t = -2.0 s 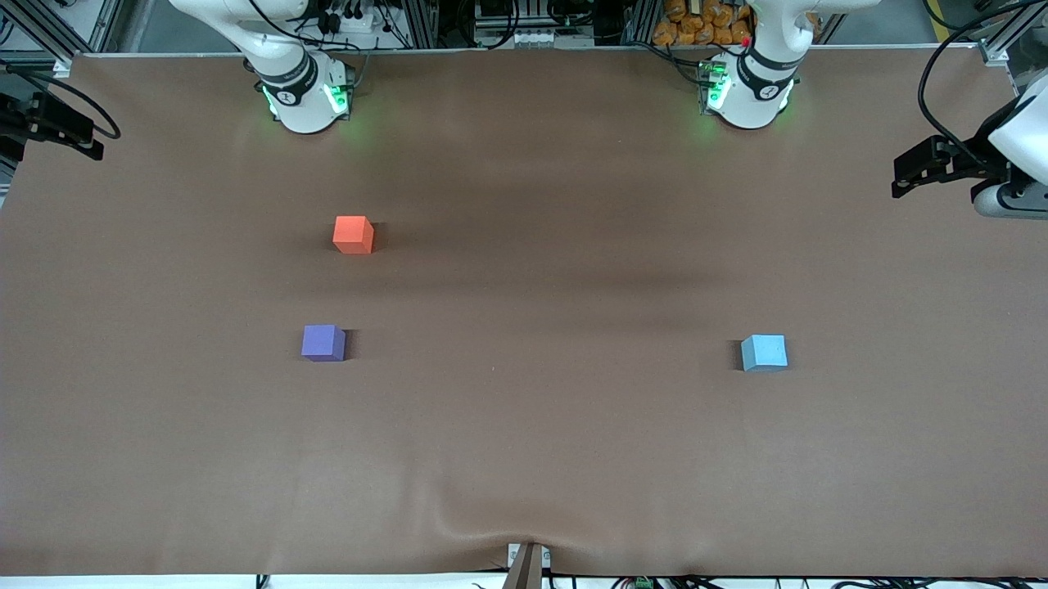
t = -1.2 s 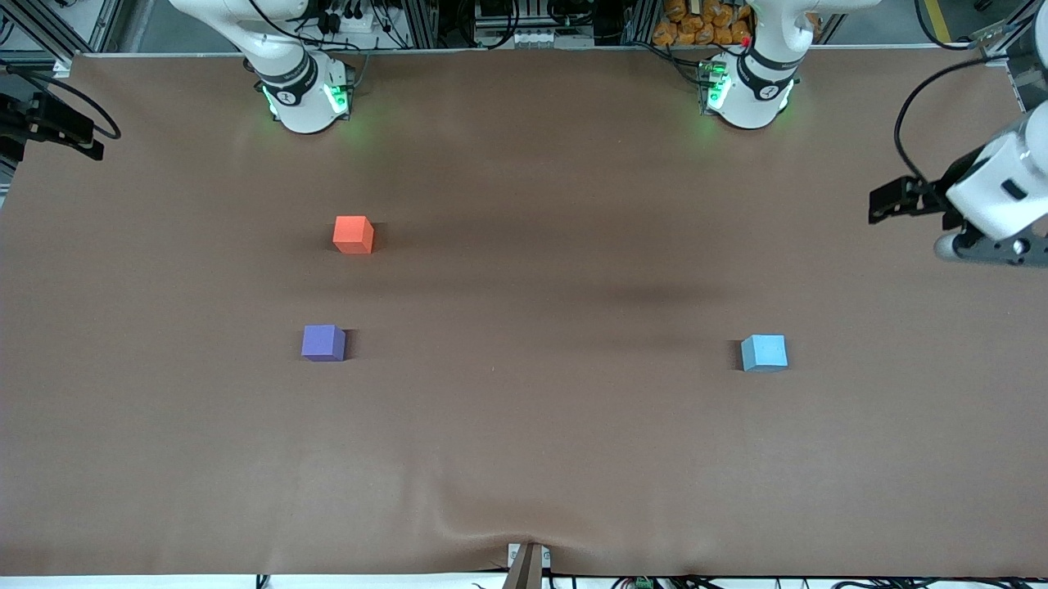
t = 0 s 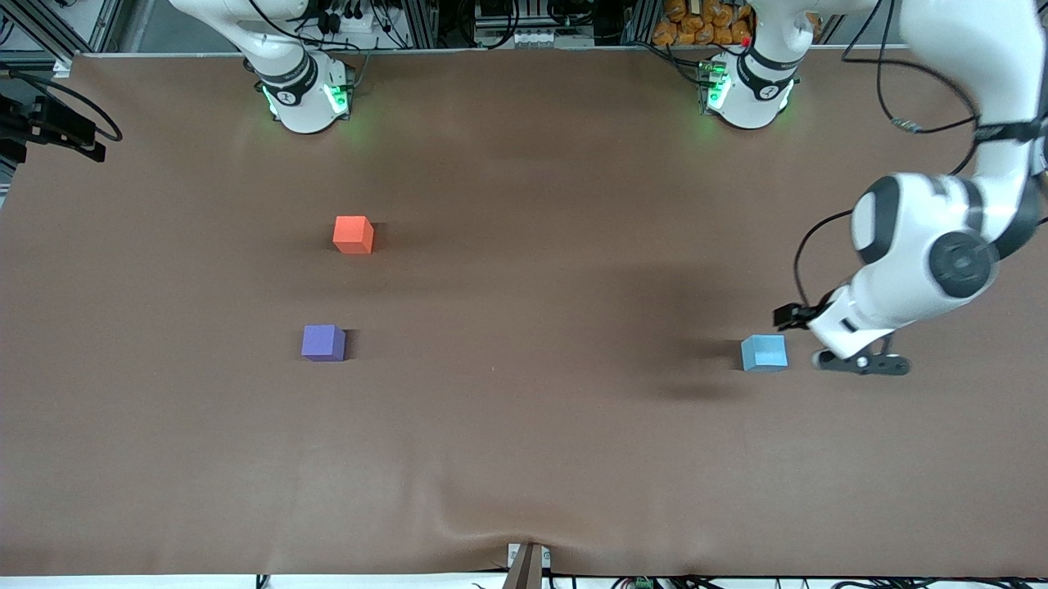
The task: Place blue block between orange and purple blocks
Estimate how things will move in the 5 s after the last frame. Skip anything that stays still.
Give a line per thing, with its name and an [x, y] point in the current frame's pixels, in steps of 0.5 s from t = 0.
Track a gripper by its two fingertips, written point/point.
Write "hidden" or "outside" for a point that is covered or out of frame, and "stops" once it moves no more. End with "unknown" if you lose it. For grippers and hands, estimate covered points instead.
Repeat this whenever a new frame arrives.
light blue block: [765, 352] [765, 352] [765, 352] [765, 352] [770, 360] [725, 324] [588, 282] [517, 266] stops
robot's left gripper: [784, 327]/[835, 331] [751, 347]/[798, 349] [746, 348]/[792, 349] [743, 349]/[787, 350] [755, 361]/[783, 362] [716, 326]/[747, 325] [559, 272]/[587, 269] [494, 265]/[522, 262] [491, 264]/[534, 258] [648, 294]/[705, 283] [789, 276]/[850, 272]
robot's right gripper: [28, 156]/[101, 155] [28, 156]/[101, 155] [28, 156]/[101, 155] [28, 156]/[101, 155] [28, 156]/[101, 155] [28, 156]/[100, 155] [28, 156]/[100, 155] [32, 161]/[104, 160] [96, 200]/[162, 194] [207, 225]/[267, 210] [355, 237]/[408, 233]

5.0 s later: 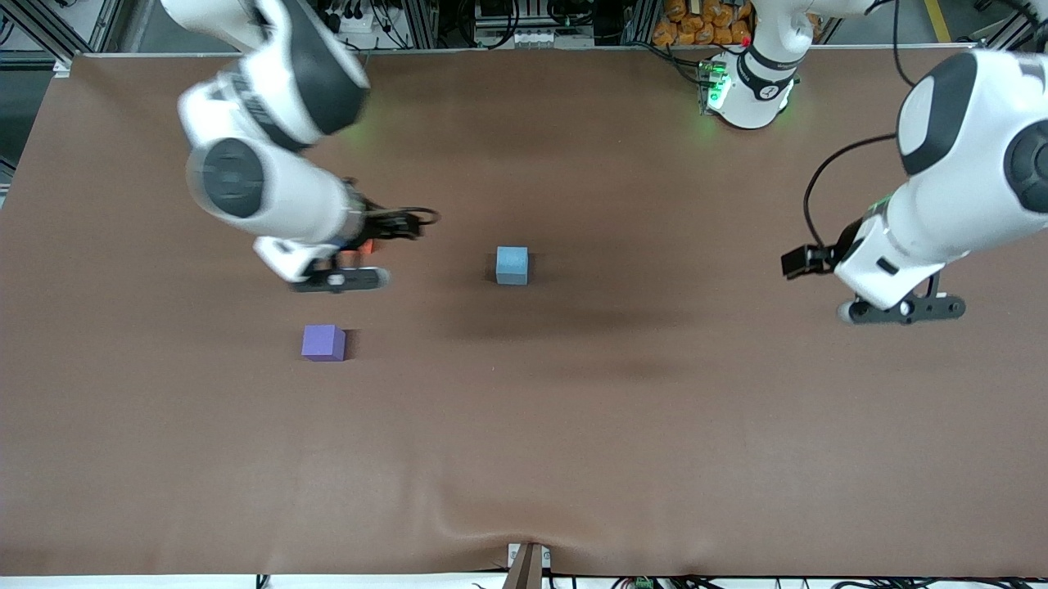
light blue block: [513, 265] [513, 265] [513, 265] [513, 265] [471, 262] [402, 258] [335, 265] [331, 274] [337, 281] stops
robot's left gripper: [790, 273]/[851, 269] [854, 232]/[921, 238] [890, 219]/[961, 229] [866, 212]/[936, 219] [870, 202]/[940, 209] [860, 221]/[926, 227] stops
robot's right gripper: [362, 237]/[415, 234] [457, 248]/[502, 242] [488, 259]/[530, 252] [488, 264]/[529, 260] [493, 263]/[521, 261] [366, 251]/[395, 249] [316, 264]/[340, 260] [314, 270]/[338, 268] [321, 278]/[345, 276] stops

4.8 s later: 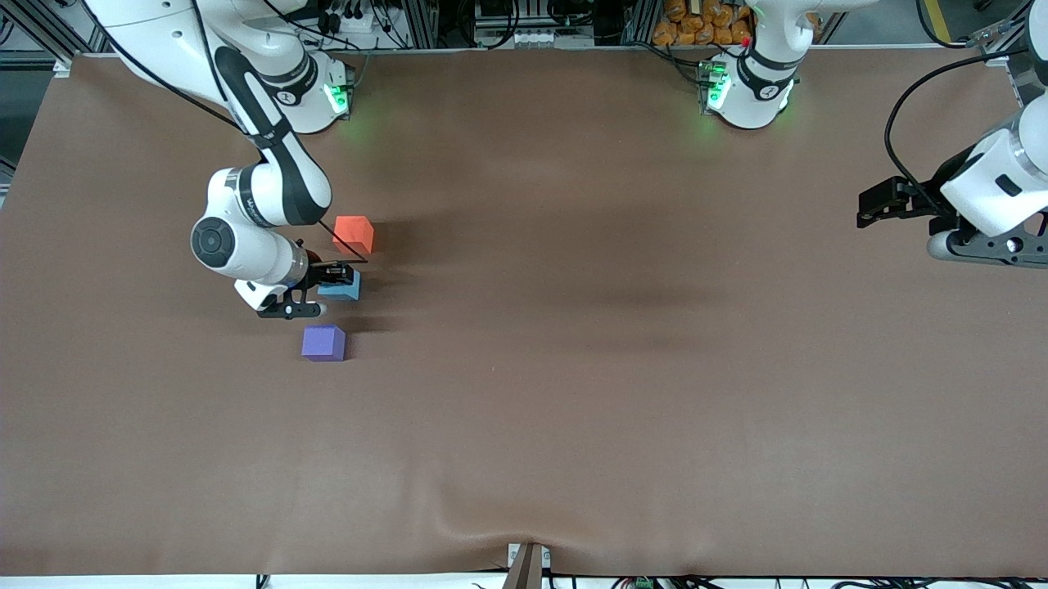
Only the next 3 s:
robot's left gripper: [861, 223]/[927, 229] [865, 222]/[932, 228] [866, 222]/[933, 228] [866, 222]/[935, 228] [869, 217]/[939, 224] [884, 218]/[957, 222] [873, 218]/[944, 224]
robot's right gripper: [325, 281]/[348, 280] [317, 277]/[355, 275] [276, 270]/[320, 264] [163, 275]/[215, 257] [108, 242]/[169, 219] [52, 206]/[121, 184] [72, 190]/[139, 169]

